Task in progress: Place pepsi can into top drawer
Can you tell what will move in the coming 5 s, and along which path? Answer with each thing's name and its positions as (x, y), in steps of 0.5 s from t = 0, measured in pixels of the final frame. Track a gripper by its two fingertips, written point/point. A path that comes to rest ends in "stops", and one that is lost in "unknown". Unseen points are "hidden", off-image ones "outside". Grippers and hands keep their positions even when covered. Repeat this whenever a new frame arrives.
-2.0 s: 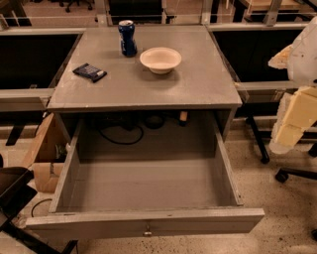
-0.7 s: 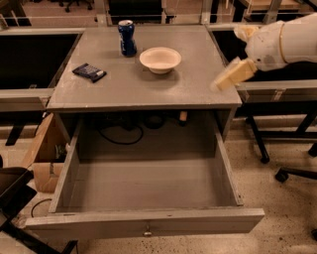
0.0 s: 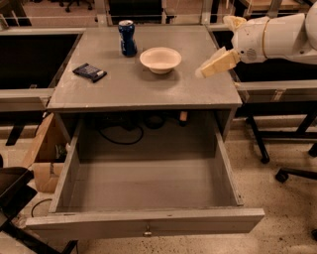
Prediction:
robot gripper: (198, 73)/(225, 19) (175, 61)/(206, 15) (144, 45)/(181, 10) (126, 40)/(163, 12) (119, 38)/(156, 13) (115, 38)/(153, 14) (110, 37)/(148, 14) (107, 36)/(144, 16) (107, 34)/(142, 19) (115, 30)/(131, 22) (116, 29)/(130, 22)

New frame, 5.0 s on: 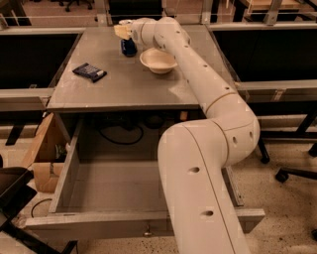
blue pepsi can: (128, 38) (129, 26) (130, 14) (137, 9) (156, 16) (175, 35) (195, 74) (188, 86) (180, 98) (167, 116) (142, 145)
robot gripper: (116, 29)/(130, 22) outside outside outside outside (157, 23)/(172, 12) (182, 71)/(196, 49) (175, 84)/(187, 62) (168, 97)/(179, 74) (155, 116)/(164, 93) (131, 147)/(136, 125)

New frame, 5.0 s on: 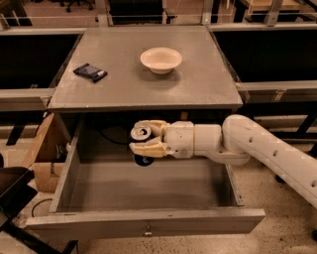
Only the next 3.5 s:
blue pepsi can: (142, 145) (137, 158) (135, 164) (134, 164) (134, 166) (135, 171) stops
robot gripper: (131, 147)/(136, 125) (126, 160)/(130, 139) (123, 167)/(127, 145) (123, 168)/(126, 146) (122, 172)/(125, 148) (124, 180)/(129, 143) (128, 189)/(137, 133) (133, 188)/(139, 127)

